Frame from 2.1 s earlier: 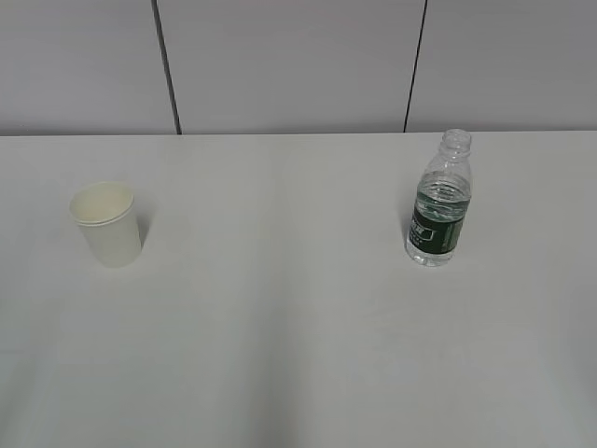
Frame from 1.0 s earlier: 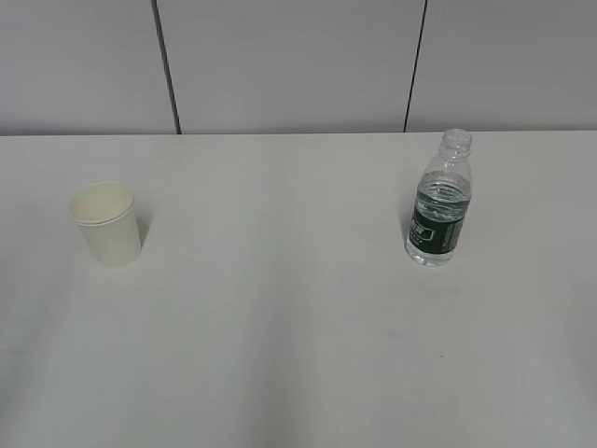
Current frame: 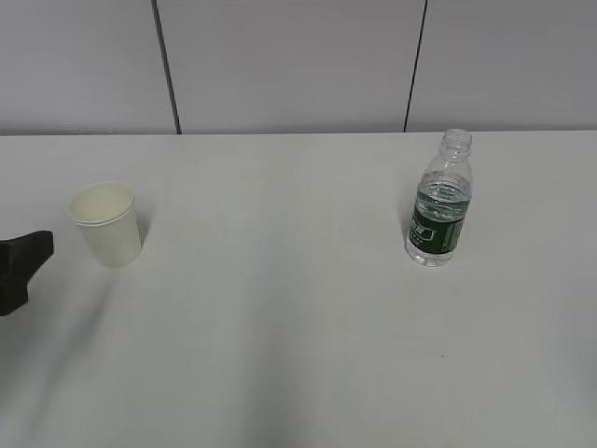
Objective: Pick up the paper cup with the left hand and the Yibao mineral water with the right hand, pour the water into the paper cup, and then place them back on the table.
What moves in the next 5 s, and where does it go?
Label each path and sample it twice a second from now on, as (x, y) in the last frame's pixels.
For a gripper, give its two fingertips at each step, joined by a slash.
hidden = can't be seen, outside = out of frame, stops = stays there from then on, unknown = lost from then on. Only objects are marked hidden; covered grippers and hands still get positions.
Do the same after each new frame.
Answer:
white paper cup: (106, 225) (106, 225) (106, 225) (106, 225) (106, 225) (106, 225) (106, 225) (106, 225) (108, 224) (129, 216) (195, 202)
robot's left gripper: outside/(38, 243) (40, 267)/(92, 276) (70, 266)/(119, 273) (87, 235)/(135, 240) (93, 215)/(141, 218) (92, 212)/(140, 215) (95, 222)/(141, 225) (99, 226)/(143, 229) (103, 226)/(140, 229) (125, 206)/(156, 212) (201, 170)/(229, 186)

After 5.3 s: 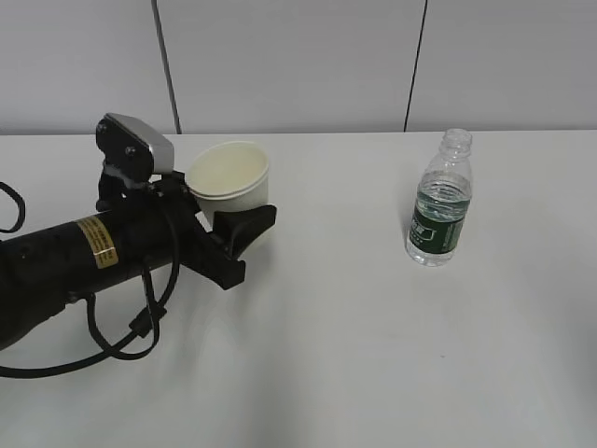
white paper cup: (231, 195) (235, 200) (236, 204) (235, 207) (234, 209) (234, 209) (234, 209) (234, 210) (234, 211) (234, 212) (235, 216)
clear water bottle with green label: (440, 201) (440, 201) (440, 201) (440, 201) (440, 201) (440, 201) (440, 201) (439, 199) (438, 198) (437, 197) (394, 179)
robot's left gripper: (241, 194)/(267, 214) (246, 201)/(271, 221) (246, 200)/(271, 221) (245, 201)/(271, 221) (243, 208)/(269, 228) (243, 208)/(269, 228) (243, 208)/(269, 229) (243, 208)/(269, 229) (243, 208)/(269, 229) (242, 211)/(268, 231) (245, 213)/(270, 234)
robot's right gripper: outside outside (549, 208)/outside (467, 241)/(514, 223) (439, 241)/(488, 231) (421, 231)/(467, 219) (404, 219)/(447, 206) (408, 220)/(439, 210) (407, 221)/(438, 210) (406, 213)/(437, 202) (372, 186)/(401, 171)

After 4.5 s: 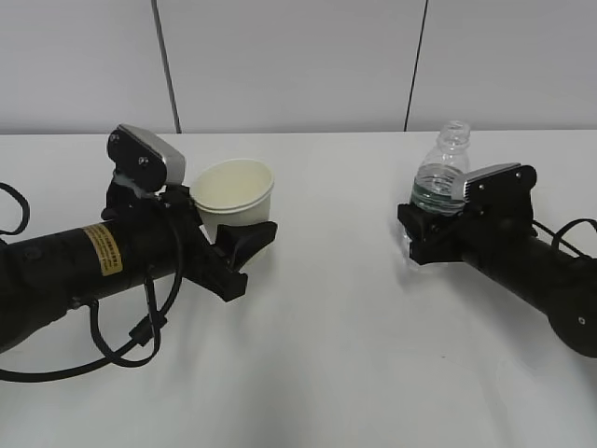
white paper cup: (234, 212) (235, 216) (237, 220) (238, 224) (236, 229) (235, 231) (235, 231) (234, 232) (234, 234) (236, 237) (237, 240)
clear water bottle with green label: (437, 197) (392, 178) (348, 159) (304, 141) (296, 142) (297, 147) (300, 146) stops
robot's left gripper: (242, 211)/(268, 231) (245, 213)/(270, 234) (244, 220)/(269, 241) (245, 221)/(270, 243) (243, 226)/(268, 247) (241, 230)/(266, 251) (241, 229)/(266, 251) (240, 230)/(265, 251) (239, 232)/(264, 253) (241, 236)/(265, 258) (243, 239)/(267, 262)
robot's right gripper: (405, 211)/(436, 200) (370, 185)/(399, 170) (308, 169)/(335, 148) (282, 169)/(306, 142) (282, 165)/(301, 130) (286, 167)/(297, 128) (292, 161)/(300, 121) (292, 154)/(297, 114) (297, 150)/(299, 110) (301, 146)/(303, 107) (303, 145)/(301, 107)

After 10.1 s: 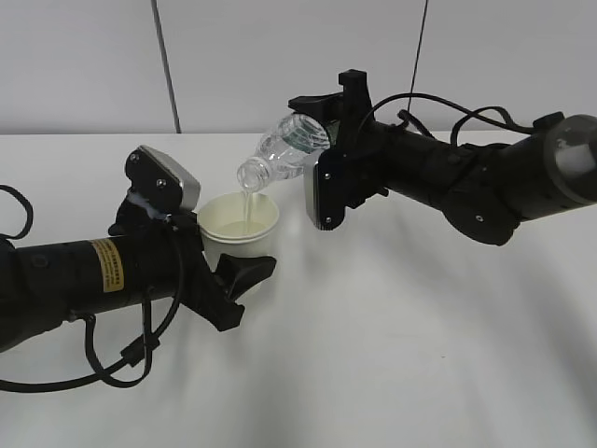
white paper cup: (239, 244) (233, 236) (191, 212) (166, 196) (181, 211) stops
clear water bottle with green label: (298, 142) (302, 126) (323, 95) (355, 114) (383, 133) (398, 144) (413, 154) (411, 170) (404, 179) stops
robot's left gripper: (243, 242)/(266, 265) (238, 237)/(263, 258) (196, 210)/(224, 224) (170, 194)/(198, 204) (185, 214)/(212, 224) (177, 214)/(215, 226) (136, 216)/(178, 227) (66, 150)/(118, 162) (39, 130)/(94, 143) (39, 131)/(94, 144) (34, 150)/(89, 159)
robot's right gripper: (302, 142)/(300, 104) (293, 140)/(306, 100) (302, 121)/(331, 96) (331, 145)/(363, 128) (350, 163)/(383, 149) (353, 161)/(387, 147) (390, 163)/(426, 160) (384, 188)/(417, 185) (379, 190)/(420, 186) (377, 213)/(420, 205) (394, 218)/(440, 207)

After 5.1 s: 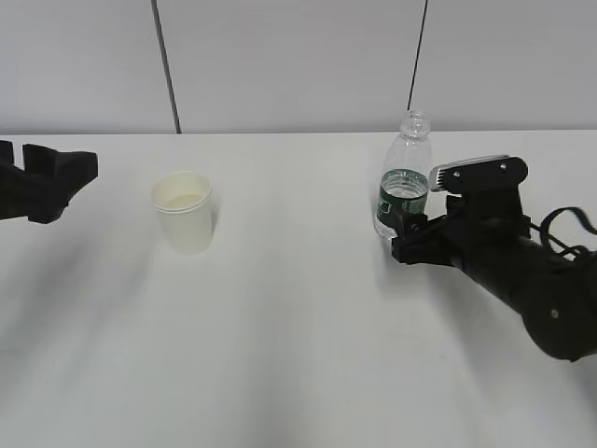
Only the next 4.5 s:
robot's left gripper: (26, 156)/(82, 164) outside outside outside outside outside outside outside stops
robot's right gripper: (398, 219)/(444, 208) (435, 287)/(485, 272) (547, 318)/outside outside outside outside outside outside stops

